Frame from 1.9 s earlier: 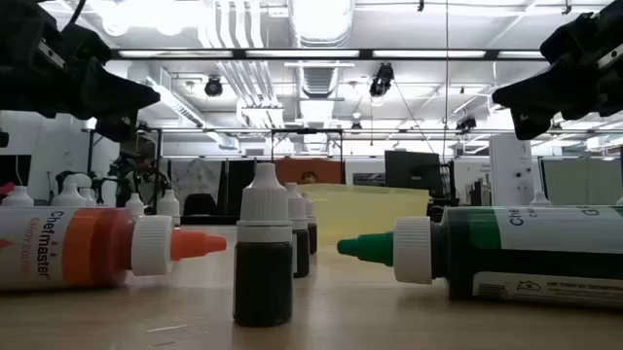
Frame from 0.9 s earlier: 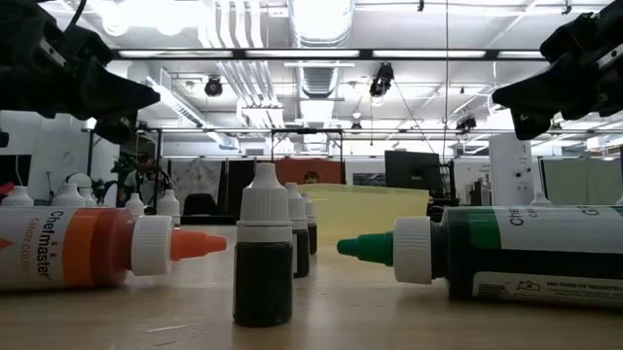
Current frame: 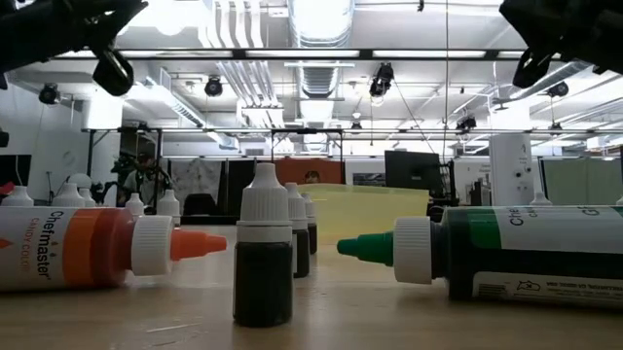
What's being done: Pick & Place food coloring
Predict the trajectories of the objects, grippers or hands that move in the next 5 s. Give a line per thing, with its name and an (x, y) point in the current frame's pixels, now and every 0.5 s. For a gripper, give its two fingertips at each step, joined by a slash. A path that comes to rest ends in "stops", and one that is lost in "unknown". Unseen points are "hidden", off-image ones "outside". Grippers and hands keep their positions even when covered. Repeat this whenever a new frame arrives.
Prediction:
robot's left gripper: (151, 5)/(151, 5) outside outside outside outside outside outside (156, 22)/(156, 22) (157, 46)/(157, 46) (161, 68)/(161, 68) (161, 78)/(161, 78)
robot's right gripper: (500, 6)/(499, 7) outside outside outside outside outside outside outside outside stops

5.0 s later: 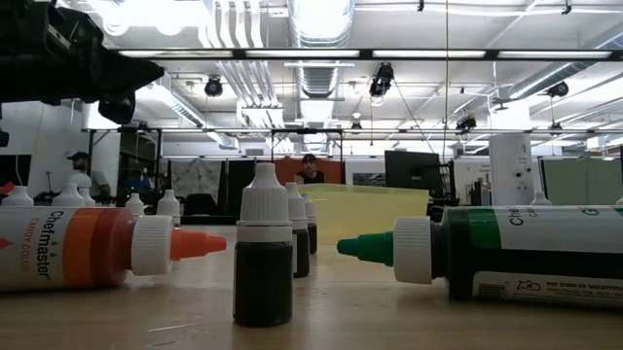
robot's left gripper: (161, 78)/(161, 78) (159, 91)/(159, 91) (160, 93)/(160, 93) stops

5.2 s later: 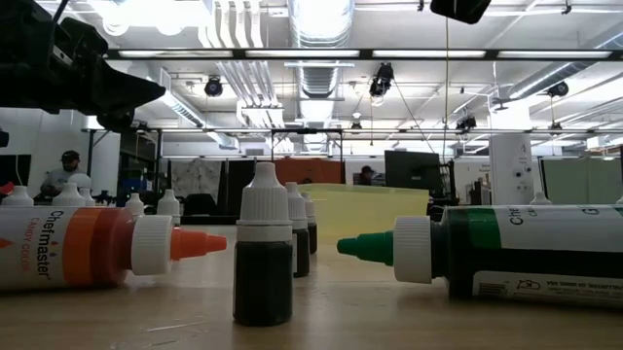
small red dropper bottle with white cap: (540, 227) (540, 227) (540, 227) (540, 227) (540, 227) (540, 227) (540, 227) (540, 227) (529, 212) (494, 166) (435, 107)
robot's right gripper: outside/(463, 12) (493, 3)/(466, 42) (531, 65)/(494, 91) (577, 133)/(527, 150) (579, 180)/(526, 189) (570, 213)/(517, 216) (570, 221)/(523, 222) (557, 223)/(522, 224) (547, 225)/(533, 225) (526, 196)/(516, 198) (425, 88)/(422, 93)

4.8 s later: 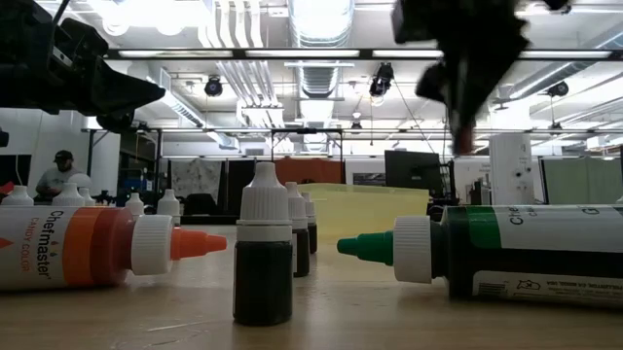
small red dropper bottle with white cap: (462, 127) (393, 77) (370, 85) (344, 98) (328, 129) (326, 158) (328, 183) hidden hidden hidden hidden
robot's right gripper: (462, 126)/(457, 130) (390, 72)/(389, 78) (365, 82)/(366, 86) (342, 96)/(342, 99) (322, 130)/(322, 132) (324, 156)/(323, 157) (327, 182)/(326, 183) (325, 196)/(324, 196) (325, 196)/(325, 196) (337, 195)/(338, 195) (341, 202)/(342, 202)

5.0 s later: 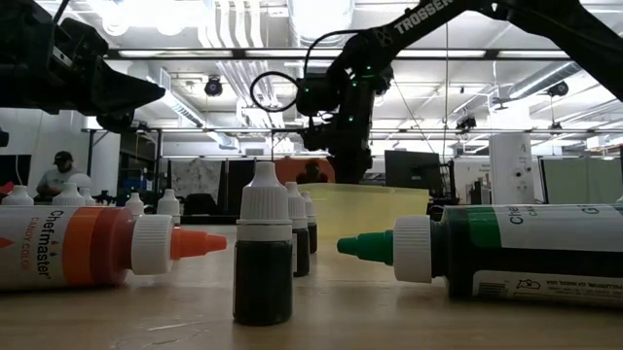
robot's right gripper: (341, 202)/(342, 202) (340, 203)/(341, 203) (344, 204)/(346, 204) (342, 213)/(344, 213) (341, 213)/(344, 213) (341, 210)/(345, 210) (353, 161)/(356, 163) (354, 108)/(356, 113) (368, 84)/(366, 91) (416, 17)/(408, 31) outside/(440, 11)

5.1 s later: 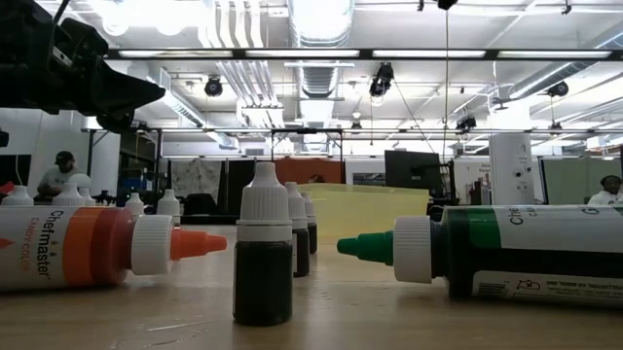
robot's right gripper: outside/(445, 7) (503, 10)/(486, 28) (603, 26)/(573, 44) outside/(607, 61) outside/(599, 54) outside/(602, 50) outside/(608, 62) outside/(619, 123) outside outside/(617, 190) outside/(621, 194)

